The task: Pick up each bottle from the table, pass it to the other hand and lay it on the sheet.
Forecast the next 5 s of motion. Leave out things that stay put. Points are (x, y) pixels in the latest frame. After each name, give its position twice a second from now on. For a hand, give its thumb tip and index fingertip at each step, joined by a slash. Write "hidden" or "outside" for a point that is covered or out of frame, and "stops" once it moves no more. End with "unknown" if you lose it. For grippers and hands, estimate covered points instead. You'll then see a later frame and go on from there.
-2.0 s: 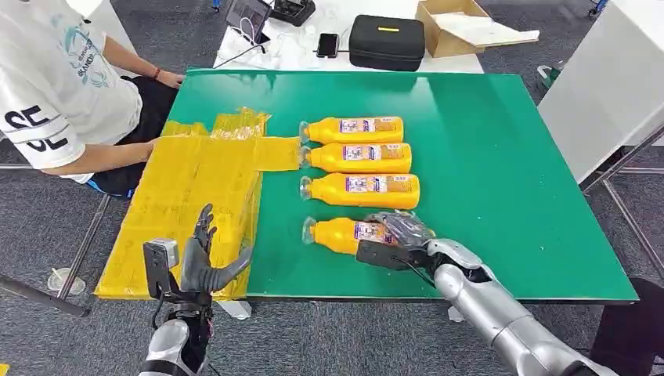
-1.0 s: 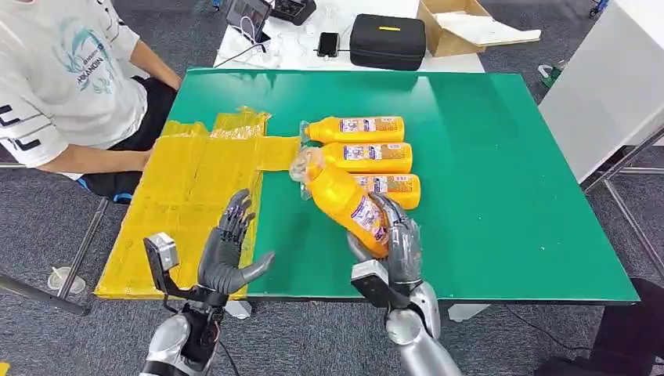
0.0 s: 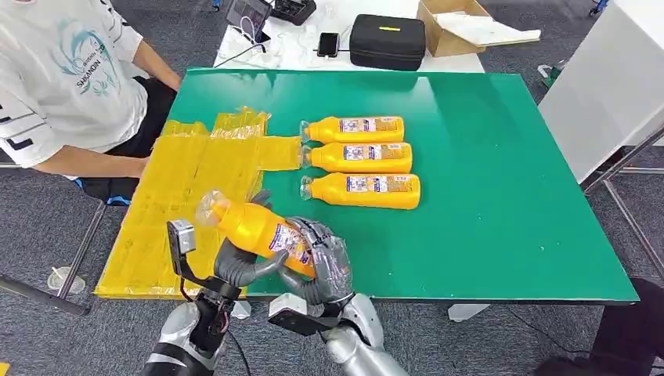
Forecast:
orange detergent bottle: (265, 235) (264, 242) (264, 246) (262, 243) (250, 236) (223, 214) (172, 169) (151, 187) (154, 217) (160, 225) (172, 228)
orange detergent bottle: (364, 190) (364, 190) (364, 190) (364, 190) (364, 190) (364, 190) (387, 225) (394, 246) stops
left robot hand: (286, 252)/(267, 192) (278, 252)/(272, 206) (278, 250)/(276, 215) (278, 244)/(269, 210) (260, 230)/(248, 198) (239, 205)/(220, 175) (201, 186)/(197, 135) (185, 206)/(188, 159) (185, 231)/(188, 190) (191, 241)/(197, 203) (215, 254)/(220, 203)
right robot hand: (280, 270)/(289, 219) (275, 274)/(284, 227) (272, 277)/(283, 229) (272, 276)/(290, 217) (279, 267)/(305, 197) (308, 257)/(331, 187) (325, 254)/(347, 174) (326, 257)/(347, 173) (324, 260)/(341, 175) (317, 260)/(334, 180) (315, 257)/(329, 180)
human hand on the left: (151, 159)/(157, 168) (155, 151)/(161, 160) (158, 146)/(164, 156) (157, 147)/(162, 158) (148, 113)/(154, 123) (165, 66)/(172, 81) (319, 186)/(315, 212) (353, 231)/(347, 254) (334, 60)/(344, 76) (143, 39)/(154, 47) (133, 64)/(143, 70)

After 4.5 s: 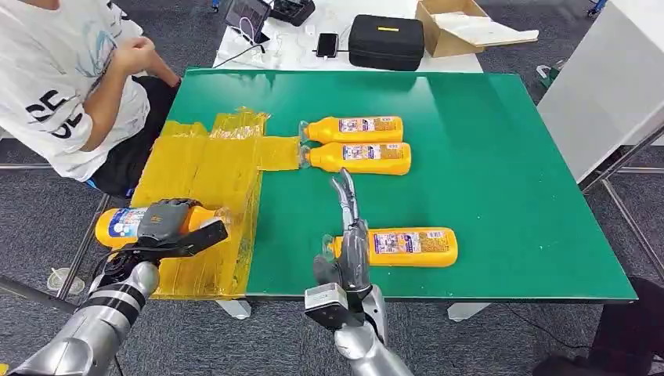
orange detergent bottle: (160, 225) (172, 228) (183, 231) (184, 231) (185, 231) (184, 196) (194, 139) (199, 120) stops
orange detergent bottle: (394, 246) (394, 246) (394, 246) (394, 246) (394, 246) (394, 246) (397, 248) (397, 248) (402, 239) (405, 229) (405, 225)
left robot hand: (191, 241)/(197, 203) (215, 254)/(220, 203) (237, 264)/(240, 204) (239, 259)/(242, 206) (239, 250)/(238, 203) (170, 217)/(123, 184) (153, 215)/(79, 187) (162, 214)/(88, 182) (175, 214)/(108, 180) (186, 214)/(124, 181) (190, 214)/(131, 182)
right robot hand: (317, 260)/(334, 180) (315, 257)/(329, 180) (312, 256)/(324, 181) (310, 256)/(319, 182) (292, 254)/(314, 183) (325, 260)/(348, 211) (366, 264)/(388, 221) (373, 259)/(395, 216) (385, 254)/(405, 207) (400, 250)/(414, 204) (411, 248)/(416, 209)
human hand on the left: (143, 39)/(154, 47) (133, 64)/(143, 70) (127, 91)/(136, 95) (144, 178)/(139, 192) (156, 206)/(149, 224) (154, 177)/(156, 193) (163, 120)/(167, 133) (166, 104)/(175, 115) (158, 129)/(163, 139) (154, 149)/(155, 158) (156, 148)/(158, 159)

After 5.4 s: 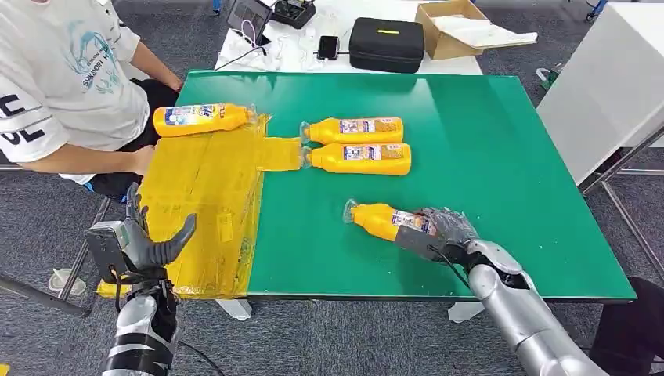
orange detergent bottle: (407, 226) (379, 193) (367, 191) (313, 211) (284, 219) (271, 227) (272, 235) (273, 236) (269, 237) (248, 227) (215, 210)
orange detergent bottle: (359, 158) (359, 158) (359, 158) (359, 158) (359, 158) (359, 158) (359, 158) (364, 174) (377, 213) (382, 230) (382, 233)
left robot hand: (193, 215)/(135, 184) (224, 221)/(179, 181) (253, 234)/(223, 179) (277, 243)/(250, 194) (285, 249)/(268, 193) (286, 251)/(278, 189) (282, 248)/(280, 194) (282, 246)/(282, 201) (279, 245)/(278, 201) (258, 230)/(249, 194) (225, 205)/(203, 181)
right robot hand: (413, 249)/(417, 211) (390, 225)/(410, 184) (376, 225)/(401, 185) (332, 246)/(349, 199) (307, 255)/(320, 206) (295, 263)/(307, 214) (292, 270)/(306, 222) (290, 271)/(305, 223) (285, 272)/(301, 221) (299, 267)/(317, 213) (327, 257)/(349, 200)
human hand on the left: (157, 148)/(159, 159) (156, 147)/(158, 158) (156, 146)/(158, 158) (156, 146)/(158, 158) (156, 146)/(158, 158) (156, 146)/(158, 157) (144, 118)/(150, 129) (172, 108)/(182, 118) (285, 183)/(291, 194) (289, 177)/(295, 187) (221, 117)/(229, 126)

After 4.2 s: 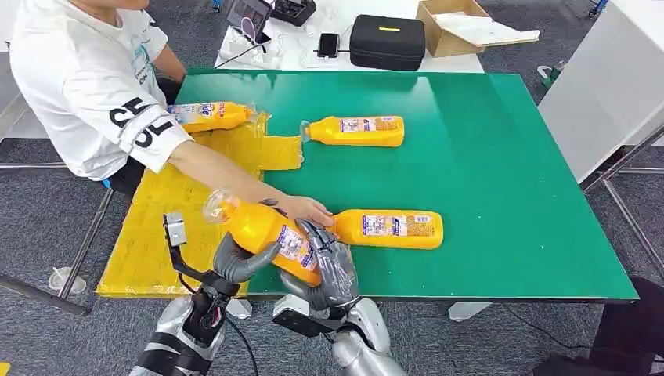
orange detergent bottle: (268, 237) (235, 220) (202, 203) (171, 189) (152, 180) (170, 184) (188, 221) (187, 225) (186, 229) (187, 218) (190, 185)
left robot hand: (278, 245)/(276, 201) (245, 220)/(230, 189) (212, 195)/(185, 176) (181, 172)/(142, 164) (177, 173)/(129, 148) (193, 202)/(192, 147) (217, 240)/(229, 195) (224, 242)/(228, 194) (230, 245)/(228, 193) (221, 240)/(203, 190) (186, 221)/(143, 185)
right robot hand: (282, 273)/(299, 220) (310, 263)/(330, 208) (338, 252)/(361, 195) (375, 242)/(404, 184) (390, 236)/(422, 173) (380, 230)/(415, 152) (372, 229)/(399, 150) (364, 231)/(386, 154) (356, 233)/(374, 159) (350, 236)/(367, 169) (349, 241)/(368, 189)
human hand on the left: (330, 213)/(335, 224) (262, 153)/(269, 163) (194, 93)/(202, 101) (136, 52)/(146, 56) (115, 56)/(125, 61) (116, 59)/(126, 64) (122, 68)/(130, 75) (118, 96)/(128, 105) (113, 124)/(125, 136) (119, 139)/(130, 155) (140, 136)/(147, 154)

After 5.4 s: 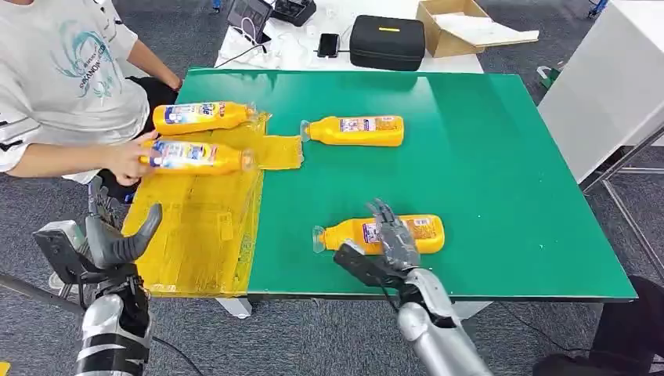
orange detergent bottle: (193, 158) (195, 149) (197, 141) stops
orange detergent bottle: (383, 236) (382, 233) (381, 230) (385, 228) (375, 220) (361, 197) (328, 214) (284, 231) (263, 240) (260, 243) (256, 239)
left robot hand: (158, 206)/(95, 181) (168, 210)/(108, 181) (178, 212)/(122, 181) (189, 212)/(138, 181) (202, 219)/(156, 188) (224, 231)/(187, 191) (260, 240)/(241, 183) (275, 245)/(264, 184) (276, 249)/(275, 198) (273, 250)/(273, 212) (274, 240)/(268, 208)
right robot hand: (348, 245)/(369, 205) (363, 248)/(373, 199) (377, 250)/(376, 195) (384, 247)/(377, 198) (378, 240)/(375, 200) (362, 224)/(378, 182) (331, 247)/(351, 202) (292, 265)/(306, 215) (271, 273)/(283, 223) (266, 275)/(278, 225) (259, 286)/(282, 225)
human hand on the left: (157, 133)/(161, 154) (143, 122)/(149, 137) (135, 122)/(142, 132) (146, 149)/(149, 159) stops

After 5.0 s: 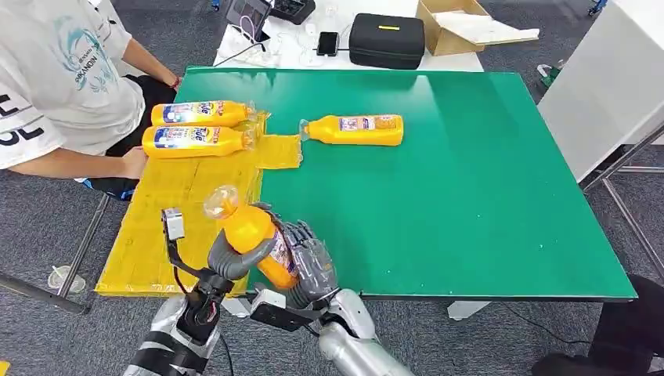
orange detergent bottle: (256, 239) (213, 206) (174, 173) (187, 194) (193, 209) (192, 214) (197, 217) (196, 218) (195, 219) (193, 203) (189, 168)
orange detergent bottle: (355, 130) (355, 130) (355, 130) (355, 130) (355, 130) (357, 132) (362, 149) (366, 183) (370, 216) (372, 235) (373, 232)
left robot hand: (274, 240)/(268, 208) (222, 194)/(206, 168) (204, 173)/(153, 149) (215, 212)/(204, 178) (218, 236)/(233, 200) (222, 241)/(230, 199) (227, 239)/(214, 189) (202, 225)/(169, 183) (178, 211)/(125, 178) (168, 207)/(104, 176) (179, 215)/(120, 178)
right robot hand: (259, 286)/(282, 225) (271, 261)/(294, 193) (305, 244)/(324, 167) (299, 247)/(311, 168) (292, 251)/(298, 172) (286, 256)/(290, 180) (290, 257)/(296, 186) (307, 254)/(317, 193) (324, 251)/(339, 200) (346, 249)/(363, 202) (374, 249)/(387, 198)
human hand on the left: (145, 149)/(148, 159) (145, 149)/(148, 159) (144, 149)/(147, 159) (122, 84)/(131, 93) (196, 72)/(203, 84) (333, 119)/(332, 135) (322, 133)/(323, 147) (268, 146)/(270, 159) (215, 159)/(218, 171) (174, 160)/(178, 172) (136, 120)/(145, 127)

